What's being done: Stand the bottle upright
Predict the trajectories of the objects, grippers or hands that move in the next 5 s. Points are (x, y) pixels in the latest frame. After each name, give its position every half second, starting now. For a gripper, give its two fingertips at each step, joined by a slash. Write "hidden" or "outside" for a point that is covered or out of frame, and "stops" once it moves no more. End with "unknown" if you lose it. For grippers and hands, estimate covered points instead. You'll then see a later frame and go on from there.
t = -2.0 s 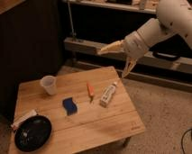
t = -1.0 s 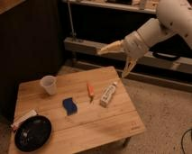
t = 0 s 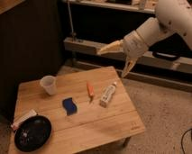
robot's right gripper: (120, 76)/(100, 57) (122, 71)/(97, 60) (125, 68)/(100, 58) (125, 75)/(103, 64) (132, 82)/(111, 71) (125, 82)/(107, 69) (123, 81)/(105, 69) (124, 80)/(108, 67) (126, 79)/(113, 66) (126, 83)/(112, 71) (122, 85)/(108, 74)

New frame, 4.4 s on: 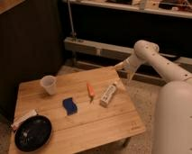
robot's right gripper: (126, 82)/(112, 70) (123, 85)/(109, 74) (121, 87)/(106, 77) (120, 87)/(105, 78) (119, 90)/(105, 80) (117, 90)/(108, 84) (116, 91)/(108, 85) (116, 90)/(107, 85) (115, 90)/(106, 85) stops

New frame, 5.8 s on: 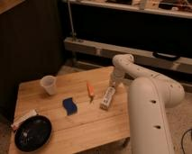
clear plastic bottle with white label: (108, 97) (109, 93) (111, 89) (109, 91) (107, 94) (106, 94) (105, 94) (105, 94) (105, 93) (103, 91) (101, 90)
orange toy carrot: (91, 91) (91, 91) (91, 91) (91, 91) (91, 91) (91, 91) (91, 91) (91, 91) (91, 91) (89, 89) (87, 86)
robot's right gripper: (113, 88)/(109, 86) (115, 85)/(112, 83) (116, 79)/(113, 77) (113, 80)/(109, 78) (110, 81)/(106, 79) (109, 81)/(104, 79) (108, 81)/(104, 79) (108, 81)/(104, 79) (110, 82)/(101, 78) stops

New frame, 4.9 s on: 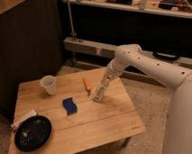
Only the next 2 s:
clear plastic bottle with white label: (101, 90) (102, 91) (107, 92) (122, 94) (123, 102)

